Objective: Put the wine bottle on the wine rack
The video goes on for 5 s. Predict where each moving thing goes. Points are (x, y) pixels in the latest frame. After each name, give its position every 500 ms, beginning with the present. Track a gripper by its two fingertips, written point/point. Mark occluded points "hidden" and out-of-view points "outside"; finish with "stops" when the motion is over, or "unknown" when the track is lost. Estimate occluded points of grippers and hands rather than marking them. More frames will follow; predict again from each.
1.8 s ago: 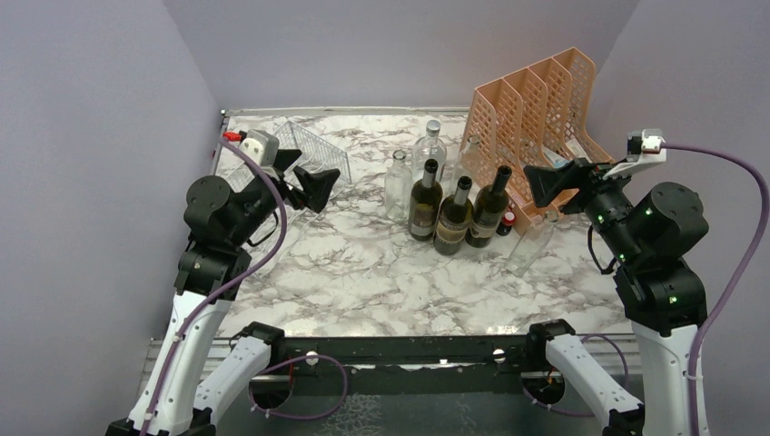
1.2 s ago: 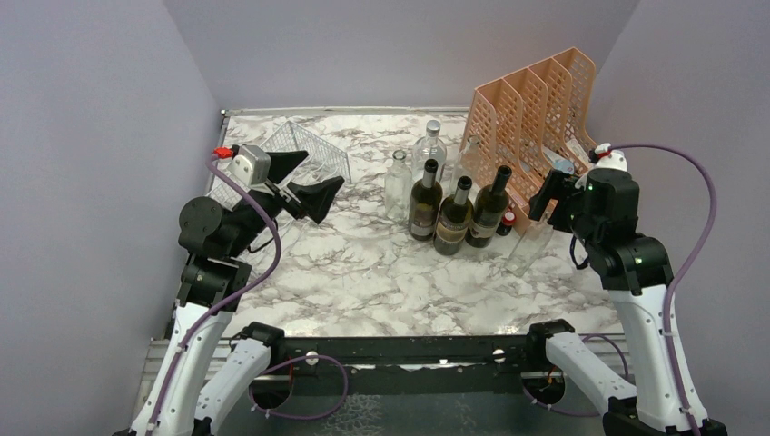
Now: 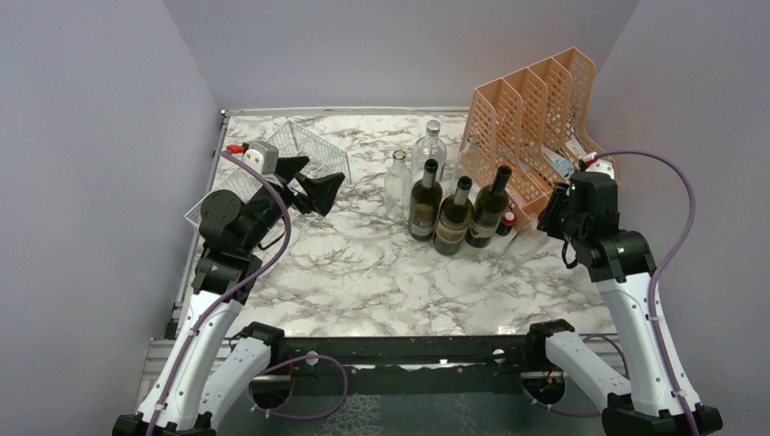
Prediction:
tall clear glass bottle: (525, 246) (483, 248) (458, 247) (440, 240) (440, 229) (440, 219) (428, 212) (415, 206) stops
robot's left gripper: (308, 156)/(341, 171) (333, 167)/(359, 182) (412, 221)/(428, 250) (420, 230)/(435, 263) (425, 227)/(435, 250) (403, 206)/(409, 232) (394, 190)/(396, 213) (388, 186)/(390, 207) (389, 187)/(390, 207) (389, 189)/(390, 210) (375, 179)/(387, 215)
robot's right gripper: (544, 215)/(555, 219) (503, 217)/(512, 216) (475, 217)/(480, 215) (473, 209)/(477, 206) (474, 206)/(481, 202) (475, 195)/(490, 180) (441, 194)/(449, 171) (415, 210)/(425, 185) (423, 224)/(430, 203) stops

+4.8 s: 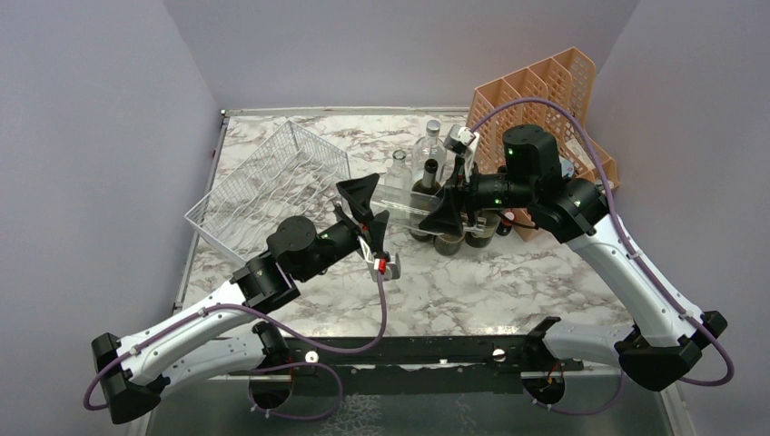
tall clear glass bottle: (411, 208) (402, 200) (369, 233) (356, 244) (342, 232) (332, 220) (322, 205) (315, 187) (313, 181) stops
robot's left gripper: (380, 176)/(389, 211) (354, 181)/(376, 220) (276, 155)/(325, 182) (263, 161)/(310, 168) (260, 163)/(308, 171) (263, 163)/(310, 172) (272, 162)/(320, 172) (273, 163)/(321, 174) (276, 163)/(323, 175) stops
robot's right gripper: (420, 223)/(427, 206) (414, 215)/(424, 200) (378, 245)/(388, 230) (364, 254)/(377, 239) (357, 243)/(372, 230) (346, 229)/(360, 216) (333, 216)/(348, 203) (322, 201)/(336, 187) (321, 190)/(335, 176) (318, 193)/(331, 180) (316, 194)/(336, 175)

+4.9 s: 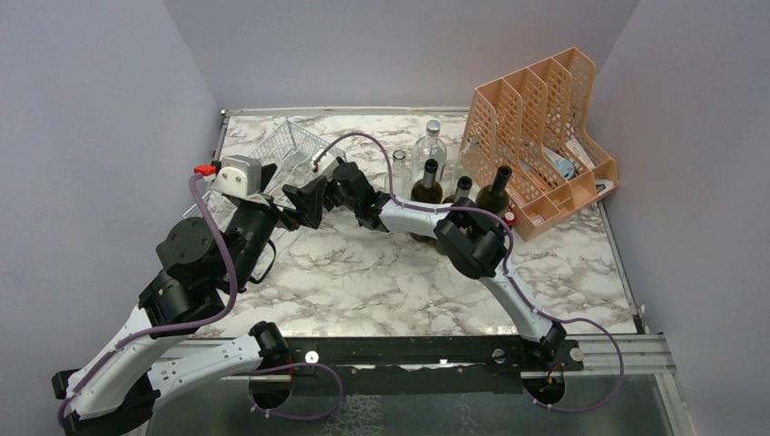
robot's right gripper: (317, 194)/(332, 178) (318, 190)/(338, 170) (327, 195)/(345, 177) (334, 192)/(349, 177) (347, 208)/(360, 193) (350, 199)/(356, 192) (342, 195)/(351, 184) (335, 170)/(350, 156) (359, 149)/(381, 138) (377, 151)/(401, 142) (389, 162)/(399, 159)

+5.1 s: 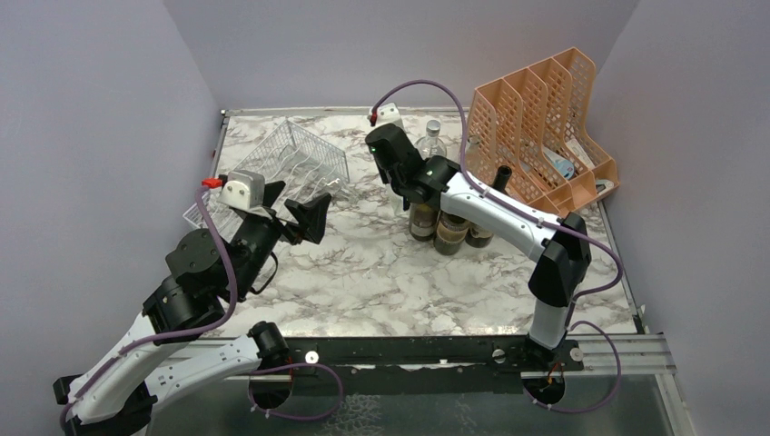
slim clear glass bottle: (396, 185) (389, 185) (395, 210) (413, 238) (418, 240) (413, 224) (401, 221) (394, 226) (390, 228) (388, 222) (386, 207)
robot's left gripper: (287, 181)/(330, 194) (316, 201)/(356, 214) (343, 219)/(378, 237) (377, 234)/(402, 261) (403, 246)/(413, 267) (394, 220)/(404, 244) (372, 207)/(377, 228) (362, 212)/(365, 230) (360, 211)/(364, 229) (359, 210)/(362, 229) (353, 202)/(365, 233)
robot's right gripper: (389, 162)/(399, 159) (384, 160)/(394, 155) (390, 178)/(399, 172) (413, 210)/(421, 203) (423, 220)/(430, 211) (425, 235)/(439, 211) (419, 228)/(435, 202) (398, 236)/(417, 211) (394, 250)/(408, 230) (393, 245)/(404, 230) (395, 230)/(409, 216)

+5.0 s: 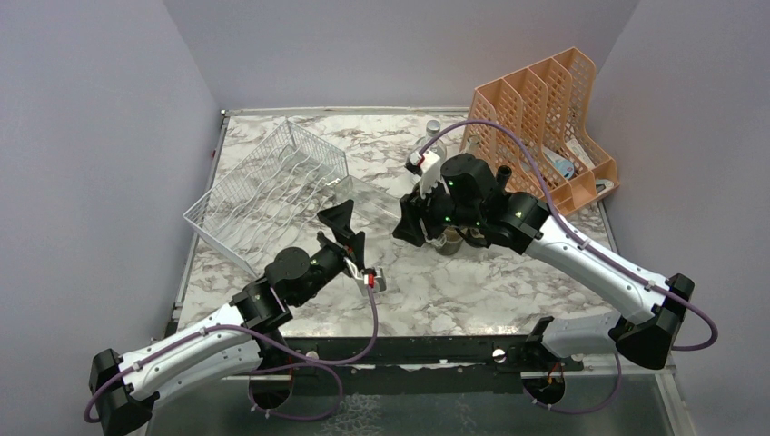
slim clear glass bottle: (386, 206) (380, 219) (353, 229) (331, 222) (311, 210) (297, 198) (293, 193) stops
robot's left gripper: (354, 202)/(364, 232) (316, 170)/(356, 202) (304, 148)/(351, 168) (300, 155)/(346, 171) (303, 157)/(349, 173) (309, 157)/(355, 173) (310, 157)/(356, 173) (310, 157)/(356, 173) (308, 156)/(355, 172) (299, 149)/(347, 165) (289, 153)/(336, 170)
robot's right gripper: (395, 232)/(409, 218) (394, 238)/(408, 224) (370, 249)/(382, 236) (346, 246)/(358, 233) (327, 237)/(338, 224) (301, 223)/(313, 211) (292, 215)/(306, 206) (295, 215)/(310, 208) (292, 215)/(312, 206) (299, 201)/(321, 190) (331, 170)/(356, 156)

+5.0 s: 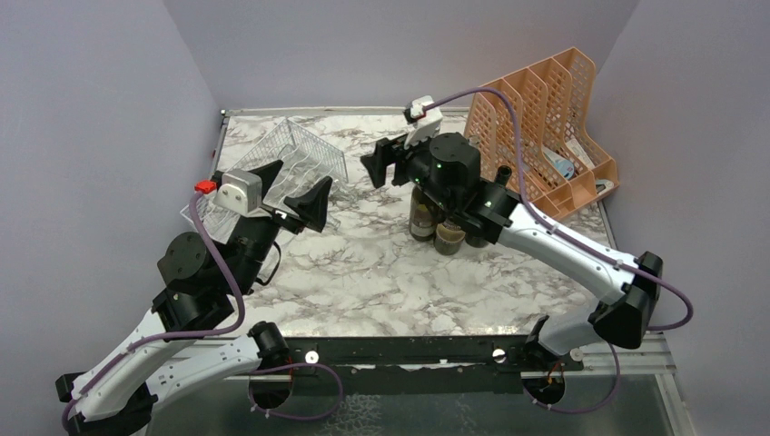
dark green wine bottle: (452, 219) (452, 219) (452, 219) (452, 219) (455, 224) (436, 245) (427, 250) (426, 244) (432, 243) (433, 240) (432, 228)
robot's left gripper: (285, 160)/(331, 176) (311, 190)/(352, 205) (327, 195)/(366, 211) (330, 196)/(368, 212) (351, 208)/(386, 226) (396, 235)/(421, 259) (405, 241)/(425, 270) (410, 247)/(425, 277) (423, 246)/(435, 276) (426, 244)/(437, 274) (412, 211)/(424, 243)
robot's right gripper: (364, 157)/(393, 144) (446, 163)/(482, 158) (453, 186)/(478, 183) (455, 185)/(467, 184) (454, 193)/(465, 191) (433, 212)/(443, 206) (424, 215)/(432, 209) (428, 211)/(436, 204) (434, 209)/(442, 202) (438, 210)/(445, 203) (456, 222)/(472, 201)

